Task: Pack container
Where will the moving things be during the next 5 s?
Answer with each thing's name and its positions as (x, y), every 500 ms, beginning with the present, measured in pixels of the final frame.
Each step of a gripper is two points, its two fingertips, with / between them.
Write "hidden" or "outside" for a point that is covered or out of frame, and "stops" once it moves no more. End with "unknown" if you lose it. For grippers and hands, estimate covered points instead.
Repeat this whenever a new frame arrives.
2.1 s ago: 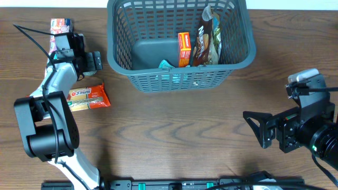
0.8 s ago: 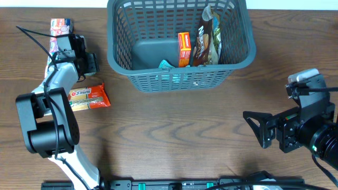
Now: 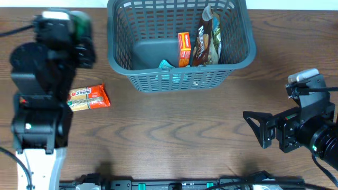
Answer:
green-lidded jar: (79, 26) (146, 52) stops
Kleenex tissue multipack: hidden (59, 50) (59, 50) (59, 50) (59, 50) (59, 50) (60, 50) (62, 50) (46, 25) (59, 5) (153, 23)
robot's left gripper: (68, 25)/(93, 27) (135, 46)/(153, 54) (125, 43)/(153, 55) (46, 48)/(88, 44) (10, 59)/(42, 46) (34, 55)/(60, 49) (46, 65)/(70, 59) (54, 65)/(64, 62) (48, 58)/(57, 55) (50, 10)/(64, 12) (111, 33)/(119, 44)

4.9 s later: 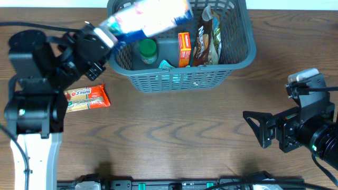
Kleenex tissue multipack: (149, 21) (168, 33) (168, 45) (168, 57) (168, 64) stops
robot's left gripper: (105, 32)/(114, 43) (130, 33)/(135, 44) (111, 17)/(134, 48) outside/(42, 61) (18, 85)/(42, 62) (44, 96)/(55, 71) (52, 106)/(58, 83) (57, 109)/(63, 87) (59, 110)/(64, 90) (60, 105)/(62, 96) (61, 105)/(62, 97)

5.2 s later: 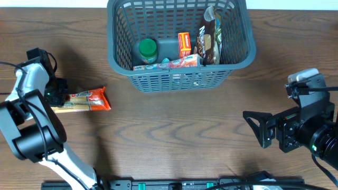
San Remo spaghetti packet: (65, 102) (63, 78) (61, 54) (69, 35) (114, 35) (159, 36) (169, 48) (170, 54) stops
robot's left gripper: (61, 105)/(63, 98) (46, 84)/(46, 83) (46, 80)/(46, 79) (63, 10)/(63, 10) outside (161, 30)/(161, 31) (160, 18)/(167, 45) (46, 38)/(91, 38) (16, 93)/(62, 80) (18, 95)/(64, 83) (17, 145)/(57, 126)

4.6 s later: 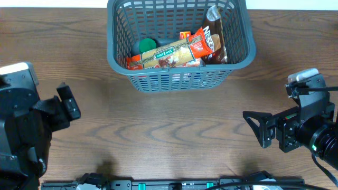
robot's left gripper: (17, 100)/(63, 88) (22, 152)/(59, 132) (61, 130)/(93, 123) (78, 122)/(106, 118) (80, 117)/(107, 114) stops
robot's right gripper: (251, 112)/(289, 98) (251, 112)/(289, 98) (251, 112)/(289, 98) (251, 112)/(289, 98) (251, 112)/(289, 98) (251, 112)/(289, 98) (251, 110)/(290, 96) (233, 118)/(265, 105) (212, 130)/(236, 117) (208, 129)/(231, 116) (208, 129)/(231, 116)

